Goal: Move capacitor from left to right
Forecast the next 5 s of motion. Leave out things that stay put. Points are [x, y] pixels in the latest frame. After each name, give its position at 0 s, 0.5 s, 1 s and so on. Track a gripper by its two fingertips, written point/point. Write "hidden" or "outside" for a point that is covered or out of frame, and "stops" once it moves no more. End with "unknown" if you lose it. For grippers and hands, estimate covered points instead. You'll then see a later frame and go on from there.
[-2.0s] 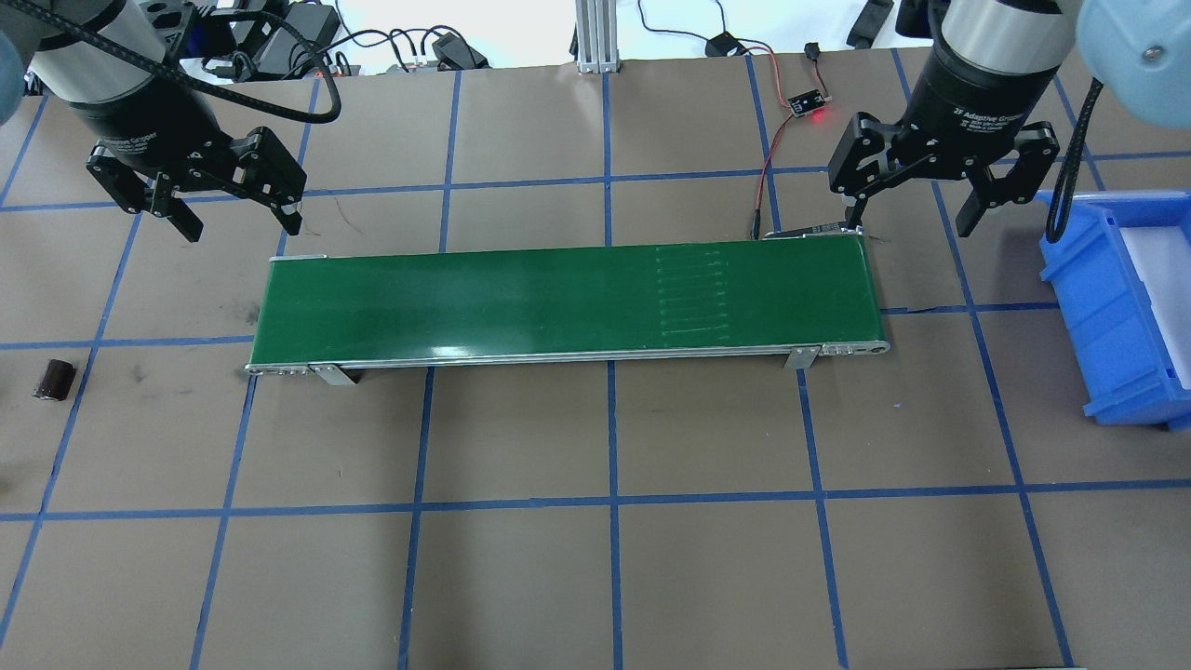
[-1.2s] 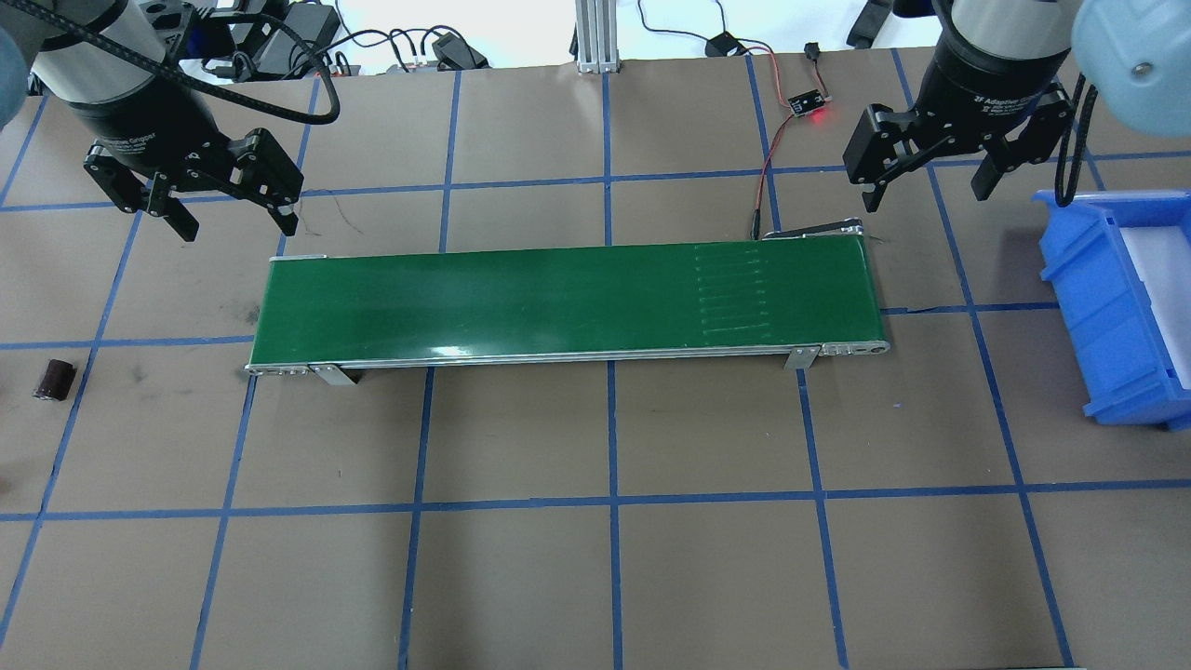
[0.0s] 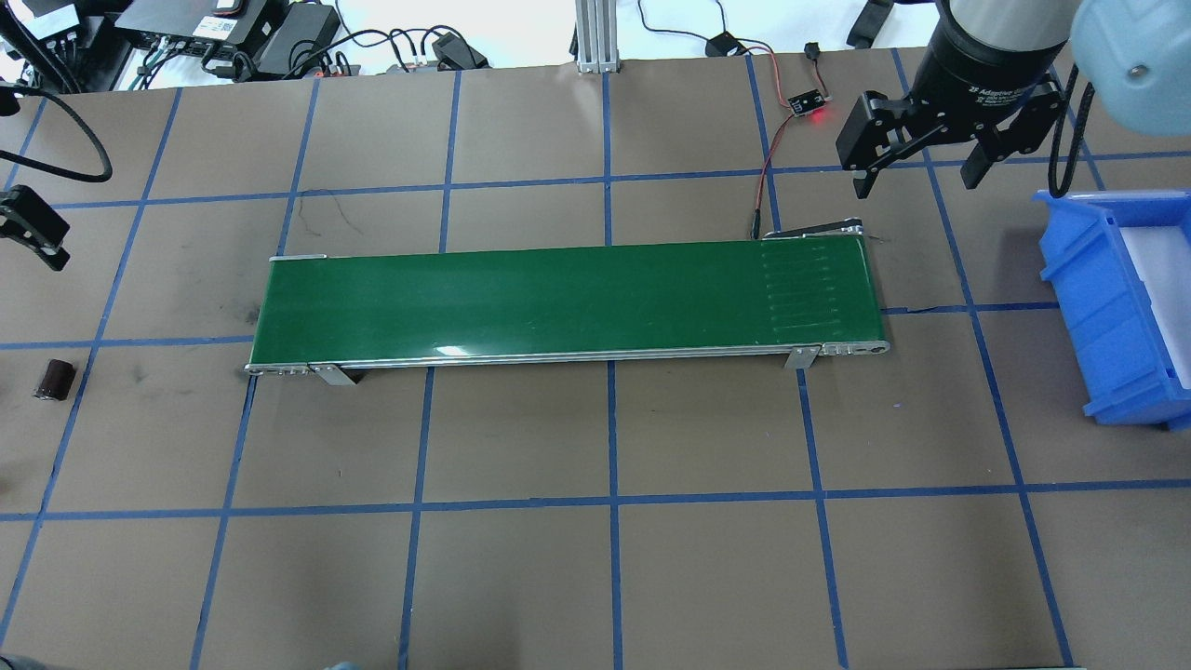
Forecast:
robot's left gripper: outside/[59, 265] outside/[39, 320] outside/[56, 363] outside/[50, 379] outside/[38, 386] [1, 371]/[67, 377] [34, 375]/[92, 377] [38, 378]/[94, 381] [36, 383]/[86, 387] [42, 391]/[71, 394] [32, 394]/[56, 397]
robot's right gripper: [863, 191]/[963, 182] [855, 185]/[953, 177] [850, 176]/[948, 169] [807, 197]/[898, 202] [768, 206]/[844, 214] [742, 216]/[809, 226] [731, 241]/[791, 250] [712, 253]/[777, 264] stops

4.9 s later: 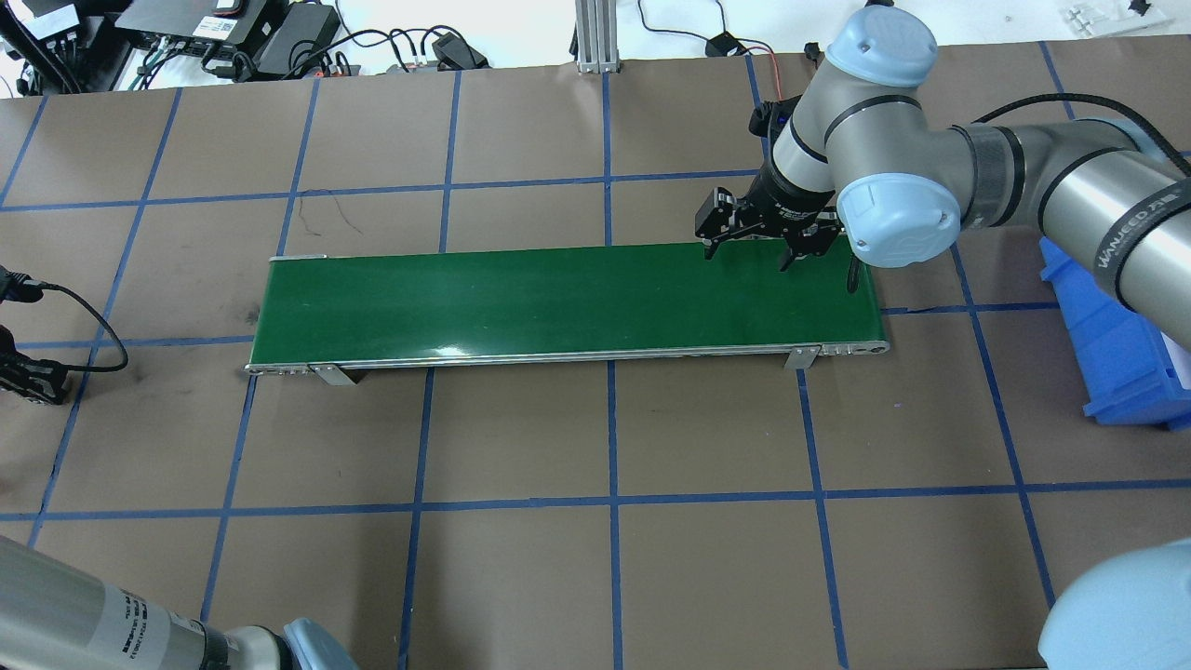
dark cylindrical capacitor: [48, 383] [6, 372] [68, 336] [155, 309] [220, 299] [255, 278] [291, 260] [326, 254] [346, 272] [346, 280] [346, 296]
robot's left gripper: [38, 395]/[60, 398] outside/[18, 386] [55, 345]/[83, 348] [145, 317]/[174, 317] [210, 307]/[240, 305] [252, 285]/[280, 280] [283, 271]/[309, 266] [317, 262]/[342, 257] [342, 282]/[366, 279] [339, 290]/[364, 287] [338, 306]/[363, 303]

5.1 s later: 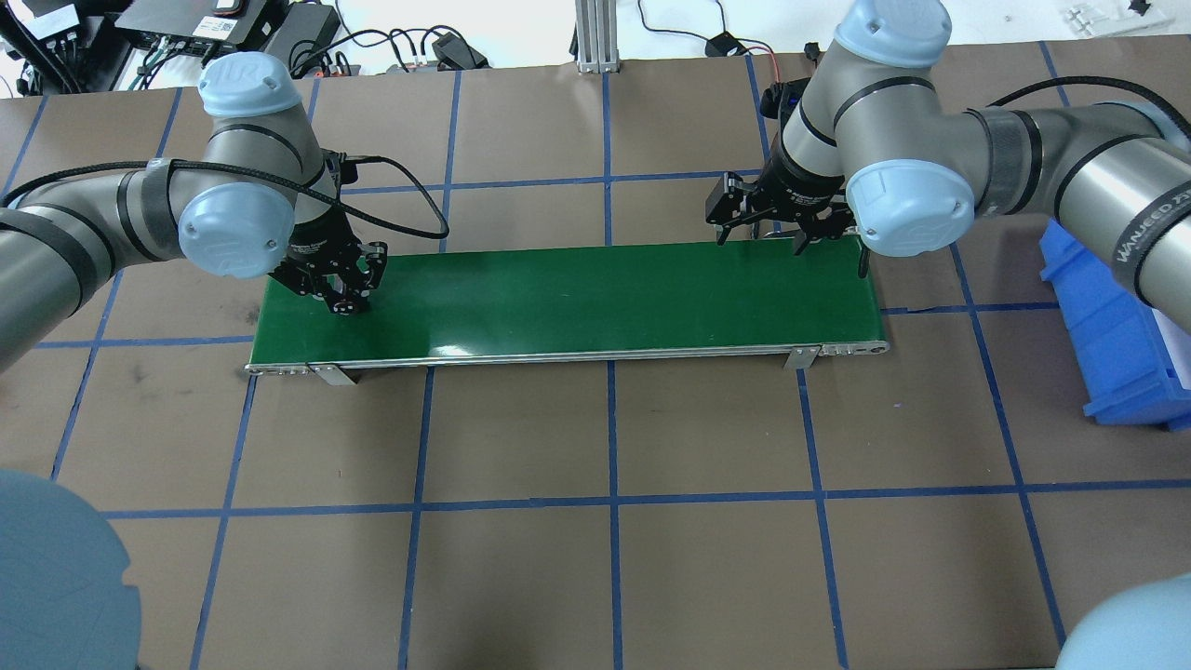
dark cylindrical capacitor: [346, 298] [354, 298] [371, 298] [410, 295] [459, 290] [499, 286] [512, 285] [529, 285] [564, 283] [588, 283] [618, 282]
robot's left gripper: [338, 307]/[363, 305] [334, 309]/[361, 306] [312, 312]/[378, 307] [287, 296]/[362, 291] [213, 226]/[297, 220] [143, 188]/[234, 189] [96, 175]/[197, 180] [161, 180]/[256, 185] [249, 181]/[335, 171] stops
robot's right gripper: [724, 240]/[794, 250] [724, 240]/[794, 250] [724, 240]/[794, 250] [724, 240]/[794, 250] [720, 240]/[790, 251] [696, 247]/[763, 263] stops

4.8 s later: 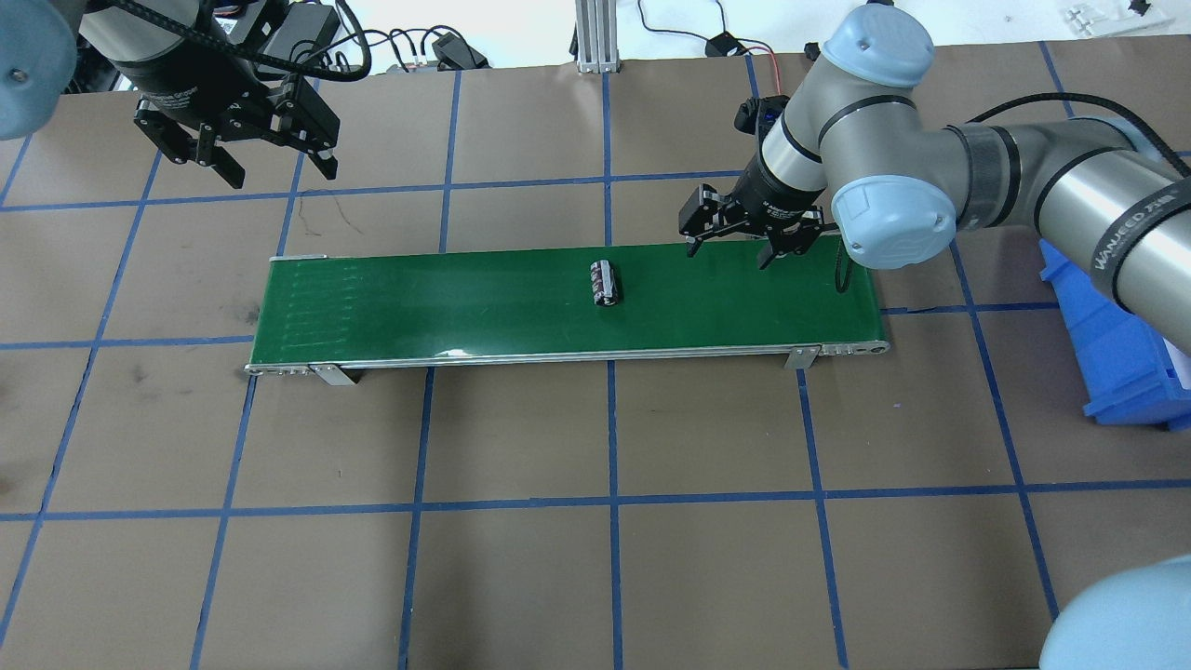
dark cylindrical capacitor: [605, 283] [639, 281] [665, 280] [691, 279] [718, 279] [732, 281] [738, 270] [810, 233] [954, 214] [1113, 220] hidden
robot's right gripper: [694, 252]/[759, 264] [693, 253]/[758, 260] [690, 264]/[754, 271] [687, 268]/[752, 274] [695, 281]/[750, 286] [706, 291]/[748, 294] [724, 283]/[748, 284] [789, 242]/[816, 242] [933, 225]/[965, 221] [1094, 227]/[1130, 223] [1186, 257]/outside

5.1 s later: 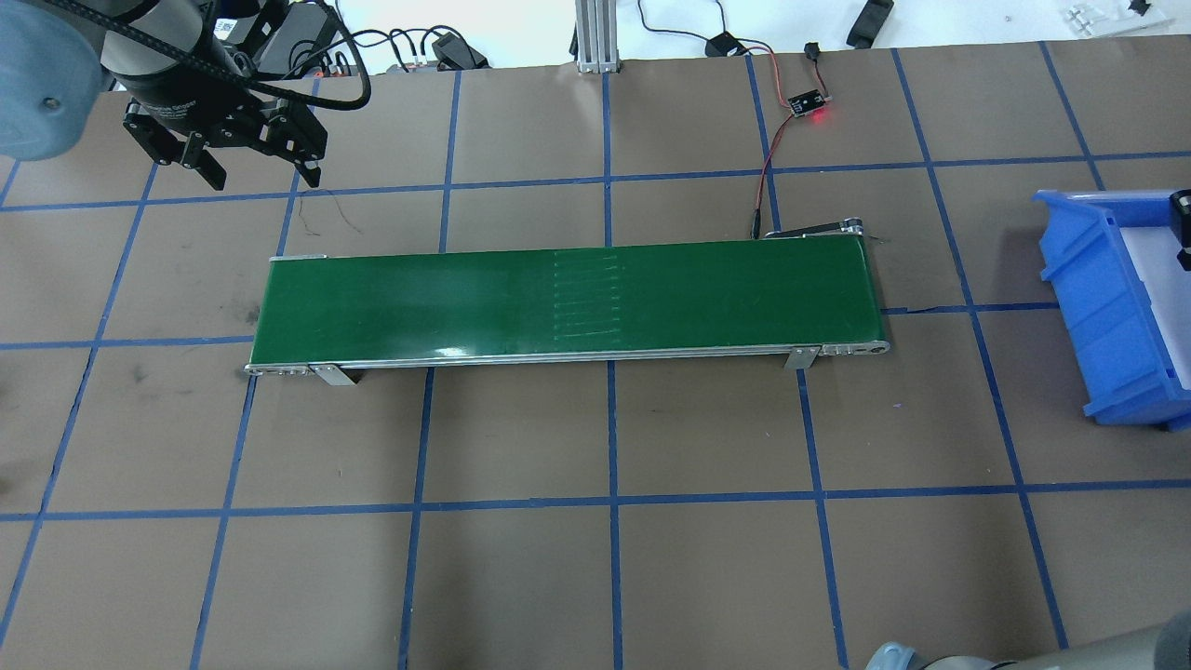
dark cylindrical capacitor: hidden hidden hidden [1183, 284] [1172, 297] [1157, 309] stops
robot's right gripper: outside outside outside [1186, 291]/outside [1169, 306]/outside [1149, 302]/[1179, 301] [1162, 277]/outside outside [1165, 178]/outside [1016, 158]/[1120, 162] [865, 168]/[961, 181]

